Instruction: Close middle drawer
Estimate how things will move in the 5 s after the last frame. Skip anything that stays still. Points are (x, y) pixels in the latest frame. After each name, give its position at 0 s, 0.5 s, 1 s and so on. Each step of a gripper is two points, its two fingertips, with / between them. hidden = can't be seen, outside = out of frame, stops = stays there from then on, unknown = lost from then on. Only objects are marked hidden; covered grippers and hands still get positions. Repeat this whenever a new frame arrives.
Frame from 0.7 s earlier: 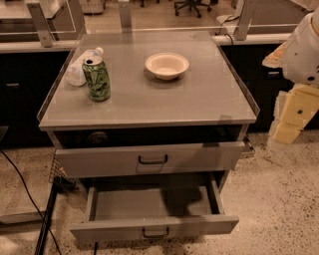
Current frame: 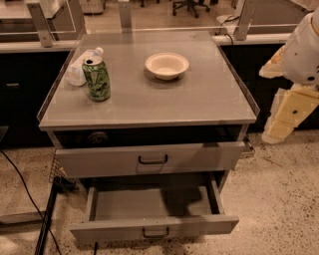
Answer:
robot gripper: (261, 73)/(267, 139) (255, 103)/(257, 127) (246, 131)/(246, 137) (229, 167)/(230, 173) (225, 183)/(226, 188) (226, 191)/(227, 196) (224, 205)/(225, 210) (219, 220)/(220, 225) (214, 233)/(215, 237) (211, 238)/(212, 243) (210, 240)/(211, 244)

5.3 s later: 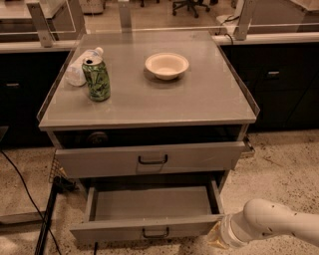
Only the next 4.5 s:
gray drawer with black handle: (154, 208) (154, 208) (154, 208) (154, 205) (154, 202) (153, 197) (153, 190) (153, 184) stops
robot gripper: (207, 238)/(209, 243) (202, 233)/(202, 237) (198, 230)/(198, 235) (197, 225)/(197, 230) (195, 220)/(195, 224) (194, 213)/(194, 218) (191, 203)/(191, 207) (188, 194)/(189, 199) (186, 192)/(187, 196) (187, 201)/(187, 206)

